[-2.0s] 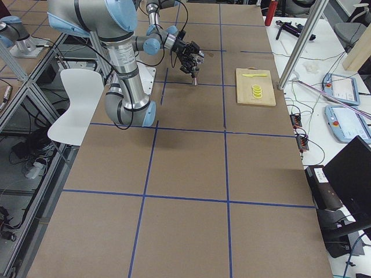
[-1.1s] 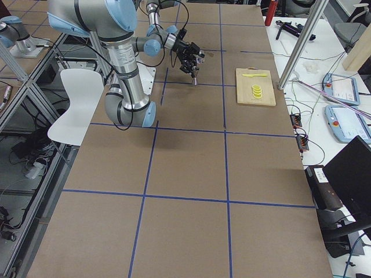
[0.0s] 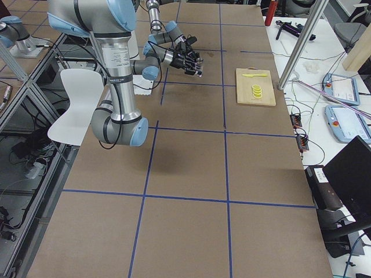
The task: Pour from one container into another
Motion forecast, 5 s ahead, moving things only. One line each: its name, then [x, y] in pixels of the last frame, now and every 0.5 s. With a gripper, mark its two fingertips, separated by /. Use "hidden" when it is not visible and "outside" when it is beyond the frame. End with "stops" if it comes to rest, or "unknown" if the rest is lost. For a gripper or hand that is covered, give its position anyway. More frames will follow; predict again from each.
steel jigger: [200, 65] [201, 56] [203, 46] [202, 40] [199, 38] stops
small clear glass cup: [198, 71] [197, 80] [196, 90] [195, 96] stops
robot's left gripper: [198, 71]/[196, 72] [202, 59]/[201, 61] [202, 49]/[201, 51] [200, 43]/[199, 44] [196, 42]/[196, 43] [195, 41]/[194, 42] [194, 41]/[193, 42] [194, 42]/[193, 43] [194, 42]/[193, 42] [194, 42]/[193, 43] [194, 38]/[191, 43]
robot's right gripper: [201, 69]/[201, 74] [199, 85]/[199, 91] [198, 93]/[199, 99] stops

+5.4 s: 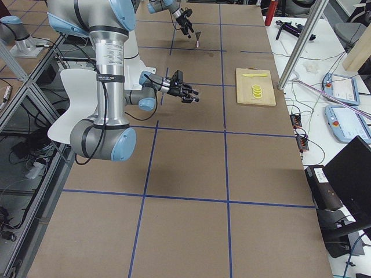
small clear glass cup: [195, 96] [194, 102] [194, 109] [193, 115] [192, 120] [191, 125] [190, 129] stops
robot's left gripper: [191, 36]/[188, 41] [191, 30]/[187, 36] [200, 22]/[196, 27] [208, 17]/[206, 22] [215, 12]/[212, 17] stops
robot's right gripper: [198, 95]/[199, 101] [198, 97]/[199, 103] [198, 106]/[198, 112] [197, 116]/[196, 123] [196, 124]/[195, 130] [193, 126]/[193, 132] [193, 127]/[192, 134] stops

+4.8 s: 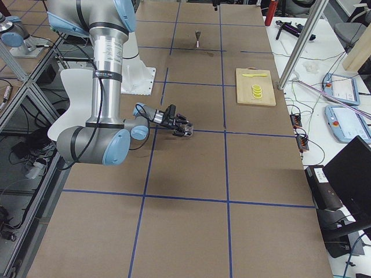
robot's left gripper: [215, 10]/[213, 15] [215, 10]/[213, 15] [215, 10]/[213, 15] [214, 10]/[212, 15] [213, 10]/[210, 15] [210, 10]/[207, 15] [210, 1]/[206, 5] outside/[202, 3] outside/[198, 4] outside/[201, 4] outside/[202, 2]
robot's right gripper: [192, 126]/[191, 134] [188, 122]/[187, 134] [179, 122]/[178, 134] [172, 126]/[172, 138] [177, 133]/[178, 145] [181, 142]/[183, 157] [183, 160]/[184, 179] [186, 161]/[189, 180] [191, 157]/[195, 177] [193, 159]/[196, 179] [192, 162]/[195, 182]

